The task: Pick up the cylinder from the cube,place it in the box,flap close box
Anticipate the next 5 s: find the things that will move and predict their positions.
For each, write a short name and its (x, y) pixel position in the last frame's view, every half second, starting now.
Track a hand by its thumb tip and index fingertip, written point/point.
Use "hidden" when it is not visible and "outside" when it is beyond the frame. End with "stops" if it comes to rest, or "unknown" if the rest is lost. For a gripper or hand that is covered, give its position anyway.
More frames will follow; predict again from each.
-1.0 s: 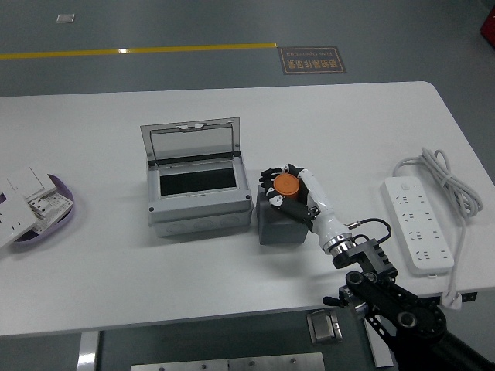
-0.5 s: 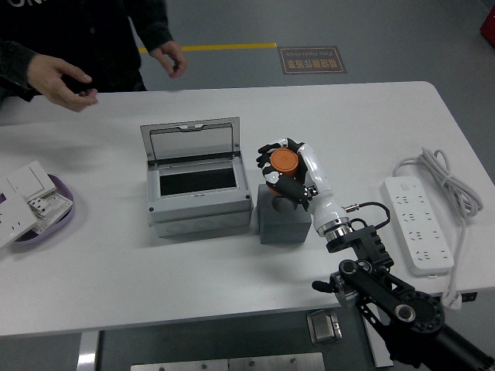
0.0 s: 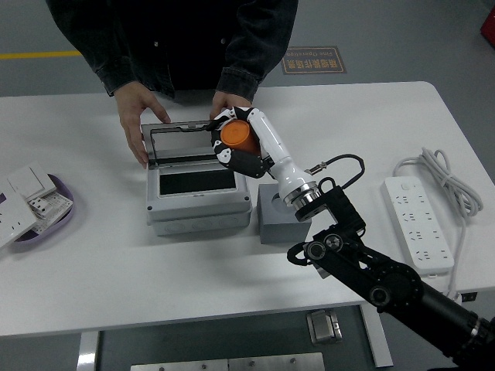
orange cylinder: (242, 141) (218, 172) (217, 176) (218, 170) (188, 185) (210, 191) hidden hidden hidden hidden hidden
gray box with transparent hinged lid: (198, 181) (201, 181) (201, 181) (201, 181) (201, 181) (201, 181) (201, 181) (202, 188) (202, 192) stops
white and black robot hand: (217, 145)/(208, 128) (192, 177)/(185, 169) (193, 185)/(186, 177) (193, 169)/(182, 145) (189, 181)/(179, 148) (182, 131)/(186, 87) (202, 133)/(201, 99) (208, 153)/(201, 124) (209, 175)/(198, 145) (229, 148)/(227, 122) (295, 134)/(294, 105)
human hand on the left: (169, 121)/(146, 163) (179, 117)/(151, 162) (178, 117)/(151, 162) (178, 118)/(151, 162) (177, 120)/(151, 162) (179, 119)/(152, 162) (179, 118)/(151, 162) (177, 121)/(151, 162) (147, 103)/(132, 141) (5, 34)/(11, 66) outside
human hand on the right: (213, 118)/(239, 142) (223, 121)/(250, 154) (224, 120)/(249, 157) (225, 120)/(250, 155) (226, 120)/(250, 155) (226, 121)/(250, 158) (226, 121)/(250, 158) (227, 124)/(252, 157) (221, 118)/(239, 139) (116, 90)/(126, 98) outside

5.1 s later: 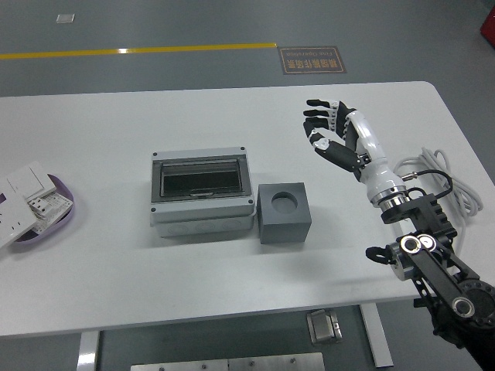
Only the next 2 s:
white and black robot hand: (309, 131)/(307, 102) (357, 134)/(358, 101) (365, 137)/(366, 105) (389, 124)/(392, 93) (387, 120)/(391, 89)

